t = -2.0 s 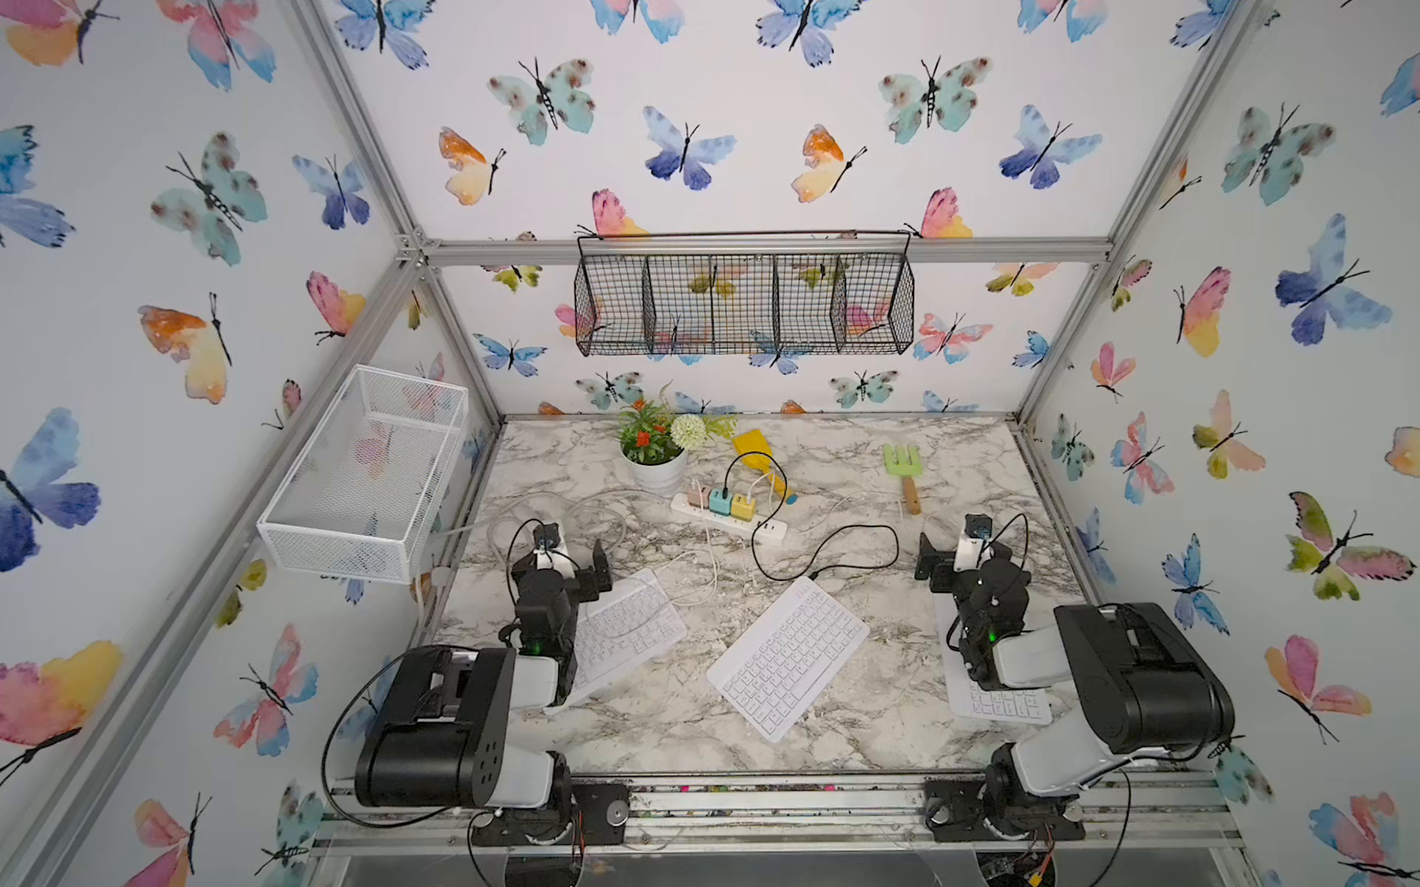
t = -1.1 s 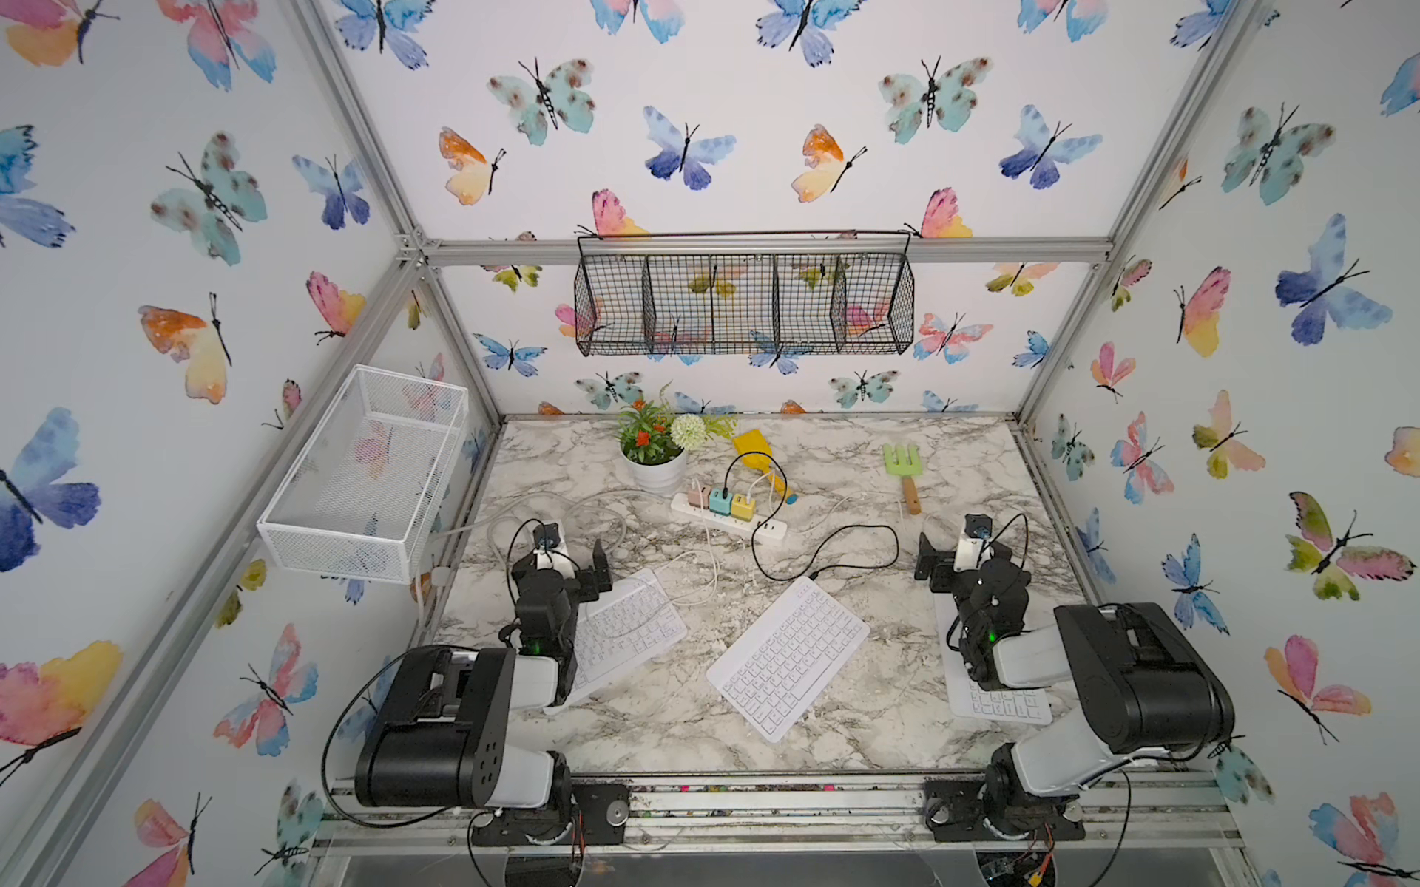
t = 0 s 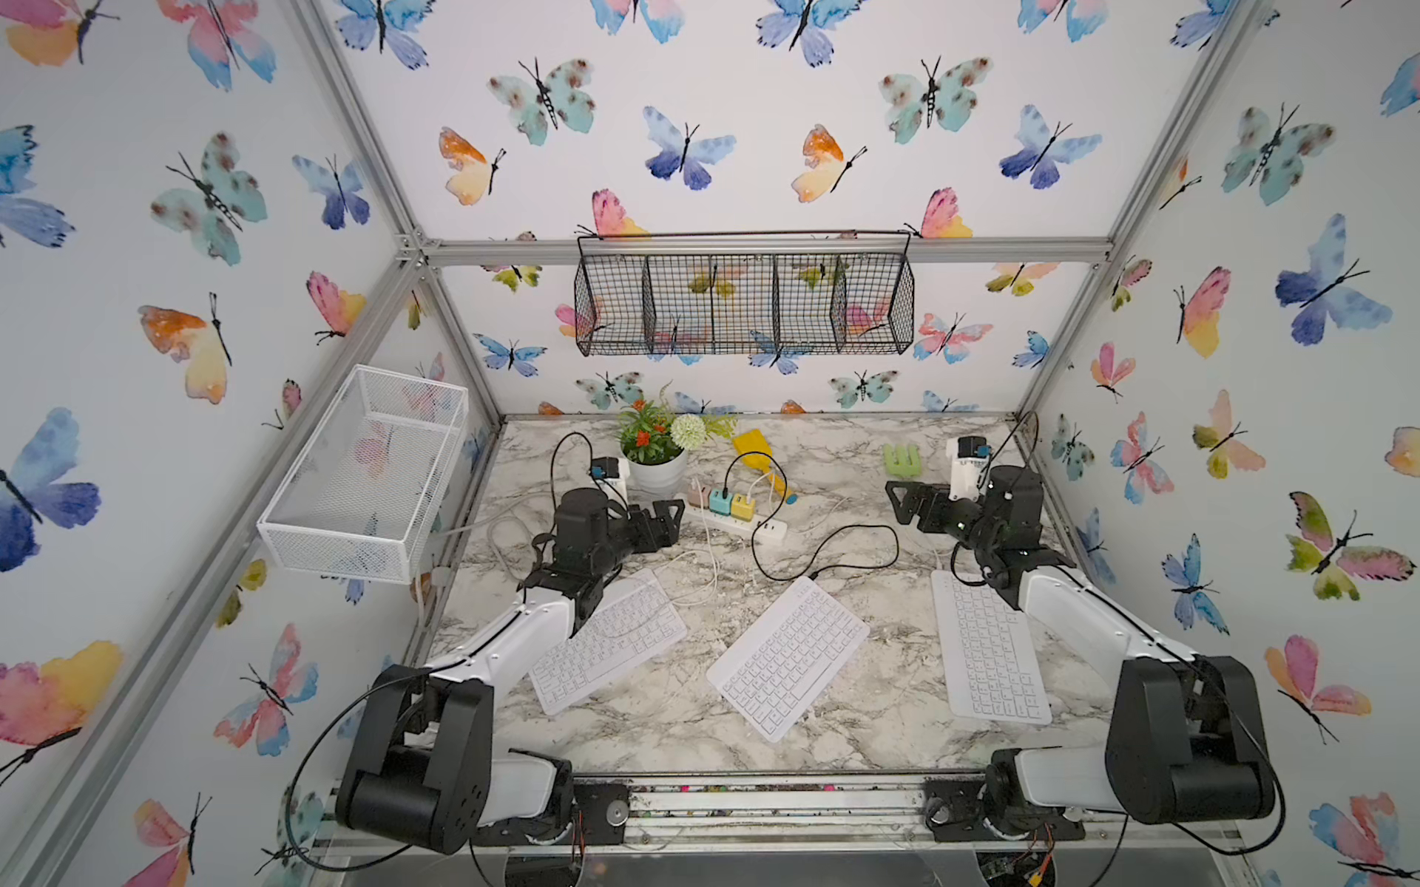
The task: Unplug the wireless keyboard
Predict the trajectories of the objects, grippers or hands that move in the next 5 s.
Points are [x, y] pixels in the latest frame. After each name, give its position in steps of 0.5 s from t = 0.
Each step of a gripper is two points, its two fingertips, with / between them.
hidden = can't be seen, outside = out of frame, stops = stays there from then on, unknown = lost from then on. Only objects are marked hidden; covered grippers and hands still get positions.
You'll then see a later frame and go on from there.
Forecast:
robot's left gripper: [638, 507]/[680, 503] [673, 532]/[710, 529] [685, 540]/[714, 534] [700, 517]/[725, 510] [715, 520]/[741, 513] [708, 521]/[734, 514] [698, 518]/[724, 510] [692, 521]/[719, 513] [690, 525]/[718, 517] [682, 524]/[710, 515] [685, 508]/[713, 501]
robot's right gripper: [890, 485]/[931, 488] [858, 509]/[894, 513] [808, 496]/[838, 492] [785, 506]/[811, 493] [783, 493]/[806, 489] [777, 495]/[792, 498] [784, 501]/[786, 502] [773, 504]/[785, 507] [773, 503]/[776, 503] [780, 507]/[781, 507] [751, 551]/[753, 551]

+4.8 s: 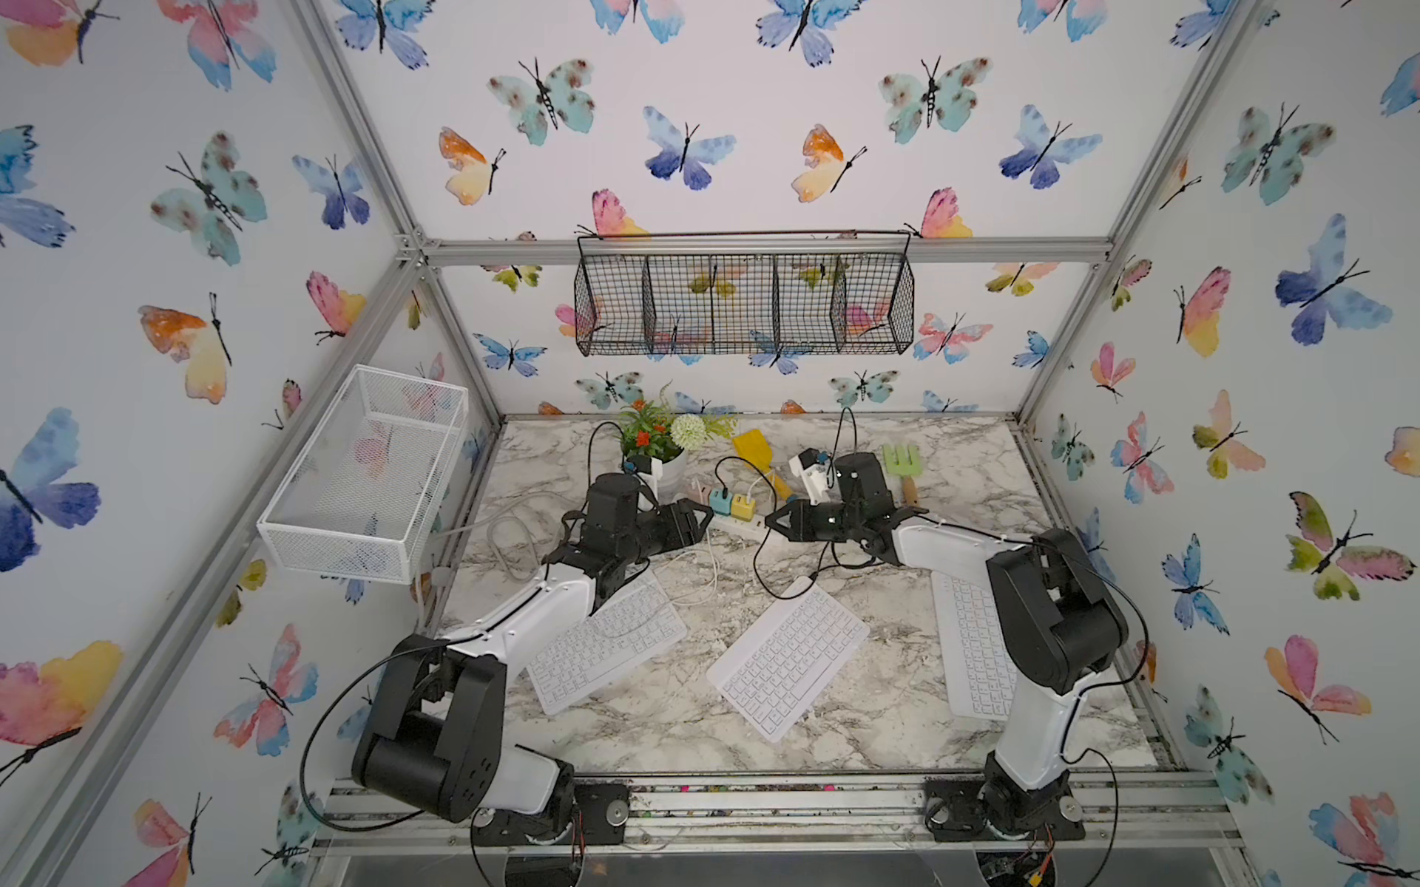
black cable: [794, 534] [790, 554] stops
robot's left gripper: [682, 519]/[710, 511] [691, 501]/[718, 494] [735, 488]/[755, 483] [762, 482]/[773, 478] [754, 506]/[765, 502] [742, 524]/[755, 520] [721, 531]/[738, 526] stops
robot's right gripper: [766, 521]/[767, 521] [756, 568]/[758, 568] [759, 581]/[761, 581] [760, 588]/[762, 588] [760, 588]/[764, 588] [760, 564]/[772, 560] [762, 523]/[775, 514] [754, 517]/[766, 503] [742, 516]/[752, 503] stops

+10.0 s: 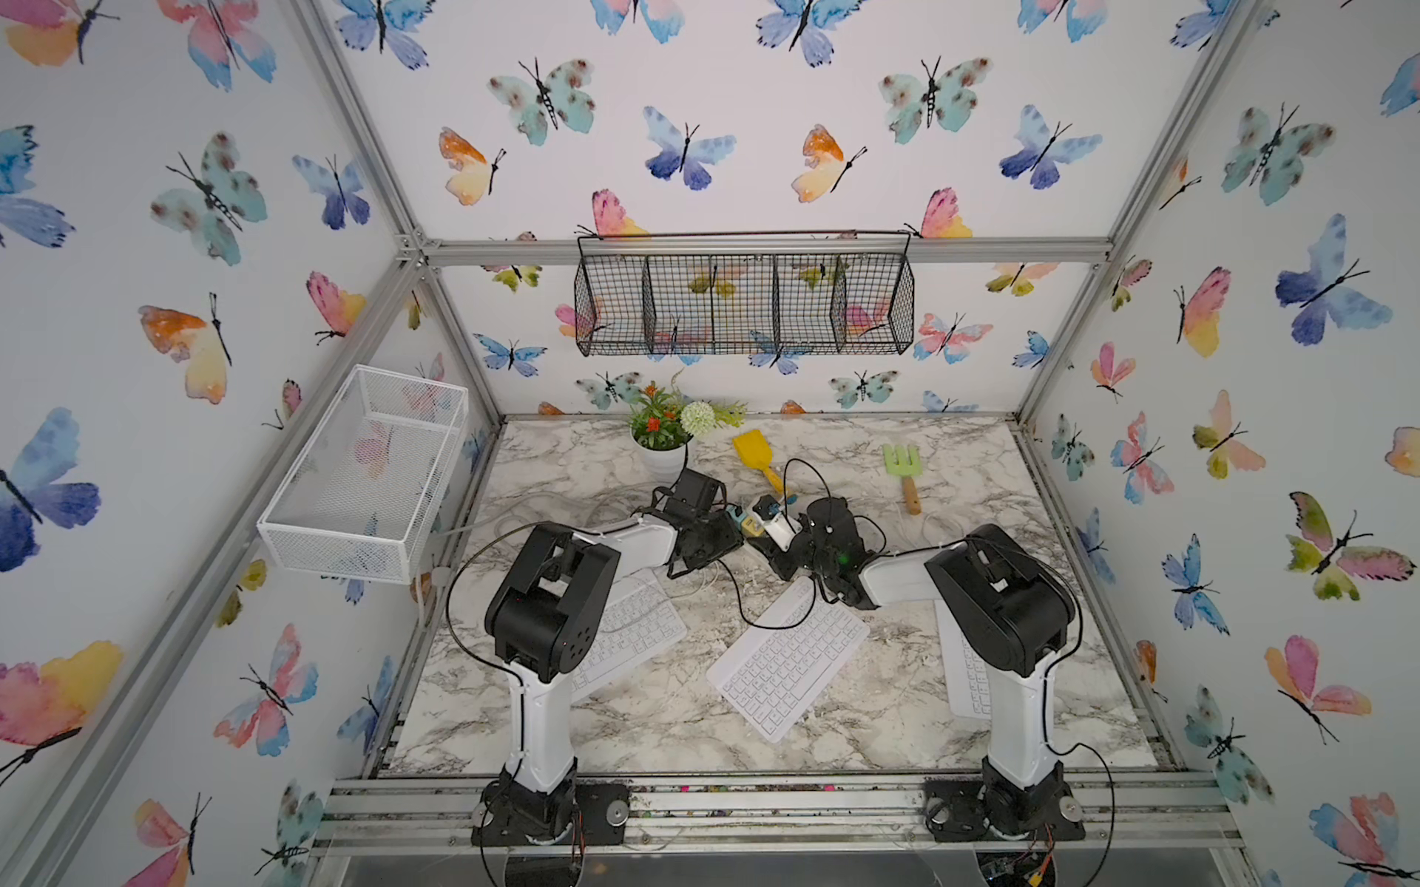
yellow USB charger: [754, 526] [754, 530] [757, 530] [704, 538] [747, 520] [779, 504] [803, 492] [835, 494] [844, 516] stops
white USB cable: [730, 568] [730, 570] [730, 570] [720, 574] [736, 567] [750, 560] [765, 553] [783, 551] [792, 557] stops
robot's left gripper: [715, 554]/[738, 540] [716, 557]/[738, 544] [715, 557]/[738, 544] [704, 538]/[726, 525] [705, 538]/[728, 525] [708, 544]/[733, 529] [728, 517]/[754, 505] [772, 494]/[794, 489] [809, 503]/[823, 509] [830, 509]/[838, 518] [843, 516]/[847, 522]
robot's right gripper: [745, 542]/[753, 530] [745, 546]/[754, 534] [745, 541]/[754, 535] [694, 555]/[699, 539] [733, 547]/[738, 533] [777, 526]/[785, 515] [794, 478]/[803, 468] [830, 512]/[839, 504] [843, 534]/[848, 529] stops

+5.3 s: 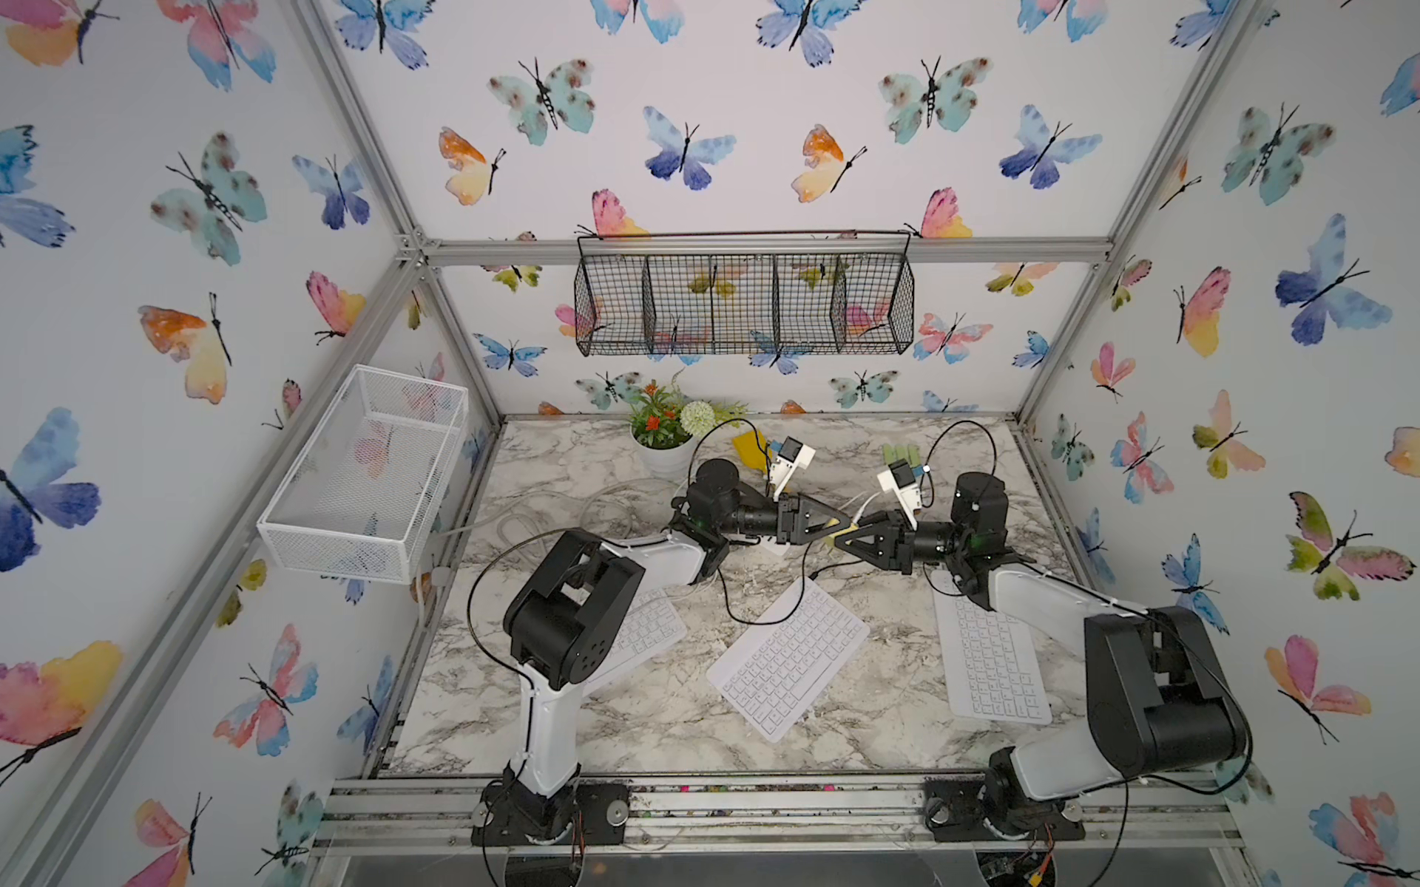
robot's left gripper: [847, 517]/[850, 520] [849, 519]/[851, 522] [838, 519]/[842, 521] [829, 526]/[836, 529] [834, 524]/[842, 529] [832, 524]/[841, 529] [832, 523]/[840, 528] [829, 522]/[838, 528] [828, 524]/[837, 530] [818, 520]/[843, 538] [826, 531]/[842, 543]
robot's right gripper: [837, 540]/[837, 534] [837, 542]/[836, 536] [835, 534]/[840, 528] [842, 511]/[852, 512] [846, 499]/[857, 506] [844, 500]/[855, 509] [834, 506]/[843, 516] [832, 514]/[838, 519] stops

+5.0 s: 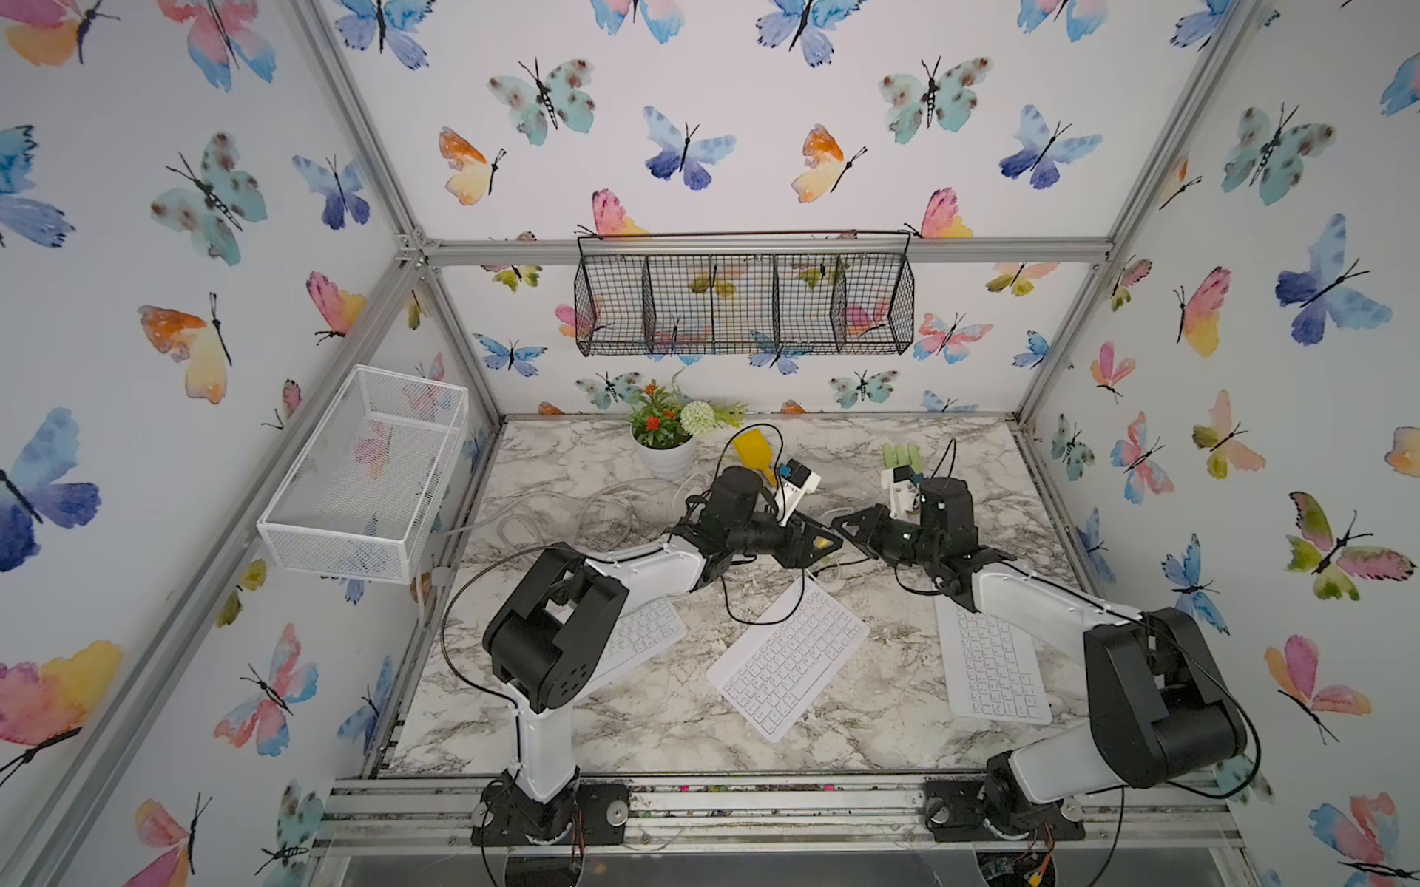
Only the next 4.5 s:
yellow USB charger: [823, 543] [828, 548] [834, 546] [834, 541] [843, 542] [829, 542] [820, 545] [829, 506] [845, 495] [852, 488]
white USB cable: [792, 561] [792, 561] [796, 563] [796, 559] [804, 560] [815, 543] [847, 517] [903, 489] [923, 514] [919, 523]
robot's left gripper: [826, 530]/[842, 542] [830, 542]/[842, 551] [835, 542]/[844, 549] [838, 537]/[846, 544] [850, 537]/[858, 542] [826, 553]/[835, 559] [818, 545]/[827, 549] [832, 502]/[841, 506] [847, 493]/[857, 494] [853, 486]/[862, 487]
robot's right gripper: [834, 522]/[837, 524] [834, 522]/[837, 524] [845, 522]/[848, 524] [850, 515]/[851, 518] [867, 517]/[868, 519] [883, 482]/[885, 485] [926, 444]/[929, 447] [1001, 438]/[1005, 440] [1010, 519]/[1013, 522] [986, 540]/[992, 544]

